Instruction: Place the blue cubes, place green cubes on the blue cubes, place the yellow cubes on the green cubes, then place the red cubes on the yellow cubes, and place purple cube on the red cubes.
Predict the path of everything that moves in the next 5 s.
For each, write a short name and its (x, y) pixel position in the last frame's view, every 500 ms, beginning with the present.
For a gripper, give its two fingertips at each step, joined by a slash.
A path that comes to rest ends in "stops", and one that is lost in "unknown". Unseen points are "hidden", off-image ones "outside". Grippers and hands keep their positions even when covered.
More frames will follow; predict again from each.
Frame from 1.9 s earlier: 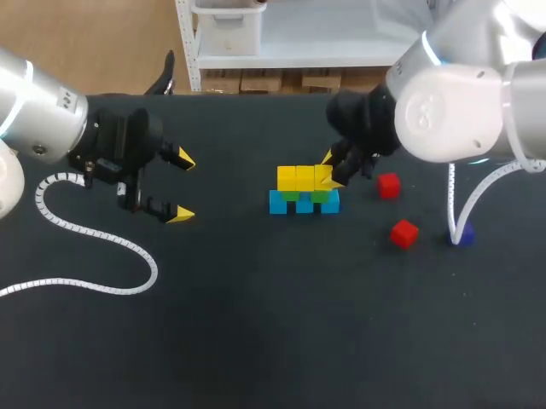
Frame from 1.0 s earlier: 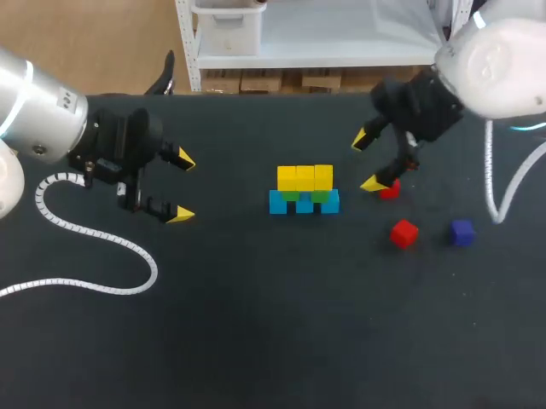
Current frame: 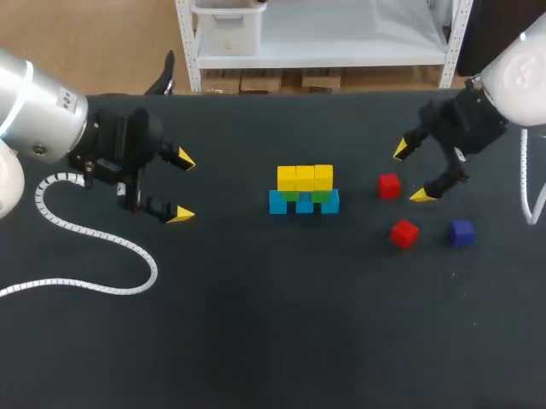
red cube: (389, 186) (389, 186) (388, 185) (381, 180) (363, 169) (346, 158) (328, 154) (314, 160) stops
robot's right gripper: (413, 198)/(399, 159) (402, 192)/(391, 163) (393, 191)/(386, 173) (392, 184)/(389, 172) (390, 156)/(391, 144) (362, 153)/(363, 140) (327, 163)/(327, 149) (316, 169)/(316, 155) stops

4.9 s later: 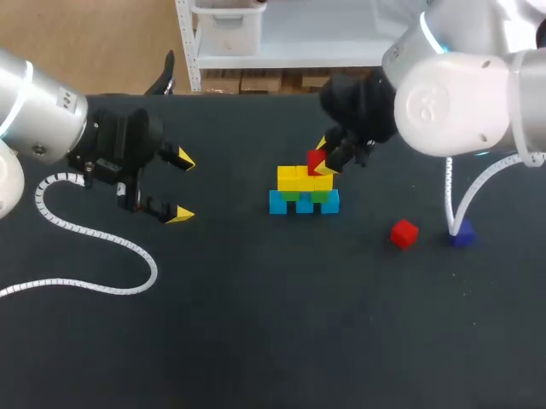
robot's right gripper: (320, 170)/(320, 156) (320, 171)/(320, 157) (320, 171)/(320, 157) (320, 171)/(320, 157) (319, 172)/(319, 156) (322, 170)/(324, 136) (383, 180)/(369, 141) (419, 227)/(381, 193) (427, 241)/(387, 206) (429, 247)/(388, 214) (411, 236)/(394, 223)

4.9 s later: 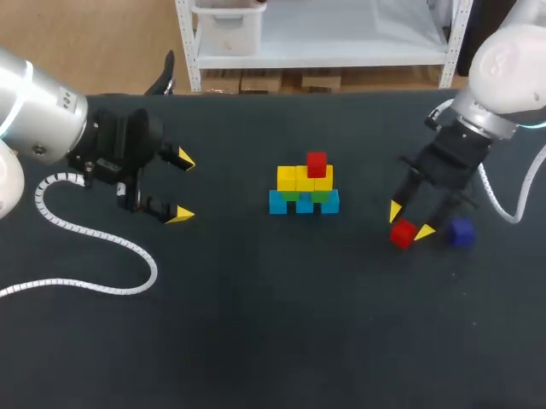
red cube: (404, 234) (366, 249) (327, 263) (293, 272) (270, 271) stops
robot's left gripper: (190, 166)/(189, 213) (190, 166)/(189, 213) (190, 166)/(189, 213) (190, 166)/(189, 213) (190, 166)/(189, 213) (190, 166)/(189, 213) (190, 166)/(189, 213) (190, 166)/(189, 213) (190, 166)/(189, 213) (216, 201)/(210, 251) (230, 236)/(229, 287)
robot's right gripper: (415, 238)/(392, 221) (395, 226)/(383, 214) (343, 264)/(338, 249) (293, 282)/(290, 266) (274, 276)/(271, 260) (287, 275)/(282, 231) (362, 256)/(360, 212) (438, 235)/(434, 194) (462, 226)/(453, 185) stops

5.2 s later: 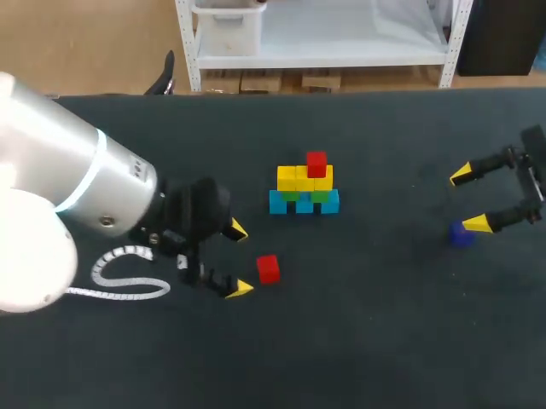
red cube: (268, 269) (268, 269) (268, 269) (268, 269) (268, 268) (264, 255) (251, 210) (248, 180) (261, 171) (273, 161) (282, 160)
robot's left gripper: (243, 239)/(247, 287) (259, 248)/(267, 294) (267, 251)/(276, 290) (260, 257)/(268, 289) (262, 260)/(268, 280) (260, 249)/(262, 265) (243, 196)/(242, 212) (244, 162)/(241, 178) (258, 149)/(255, 163) (270, 149)/(268, 162) (281, 149)/(277, 161)

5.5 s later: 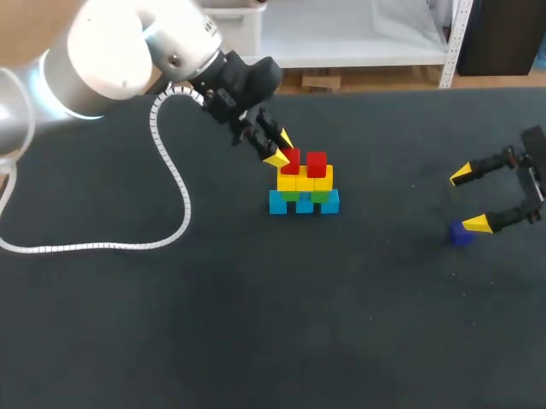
robot's left gripper: (288, 151)/(285, 162) (292, 153)/(289, 164) (293, 154)/(290, 165) (293, 154)/(290, 165) (293, 154)/(291, 165) (295, 153)/(292, 165) (295, 153)/(292, 165) (292, 136)/(286, 170) (255, 131)/(248, 168) (194, 138)/(183, 179) (166, 140)/(155, 182)

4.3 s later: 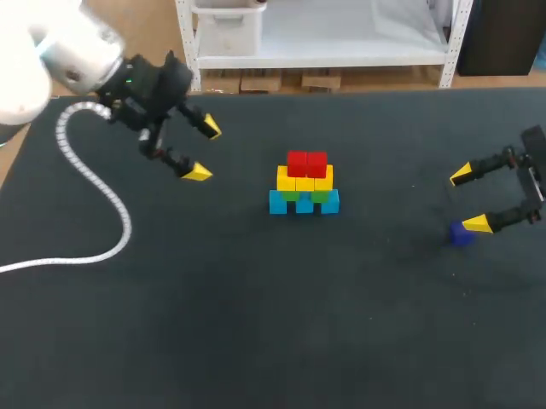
purple cube: (462, 233) (462, 233) (462, 233) (461, 232) (461, 229) (460, 226) (451, 215) (412, 177) (363, 150) (323, 140) (311, 143)
robot's left gripper: (215, 136)/(206, 175) (169, 139)/(158, 181) stops
robot's right gripper: (463, 223)/(453, 183) (463, 223)/(453, 183) (475, 234)/(459, 192) (481, 243)/(465, 200) (475, 244)/(465, 212) (467, 237)/(458, 215) (461, 217)/(458, 203) (418, 174)/(420, 159) (360, 144)/(361, 130) (321, 145)/(323, 131) (311, 149)/(313, 134)

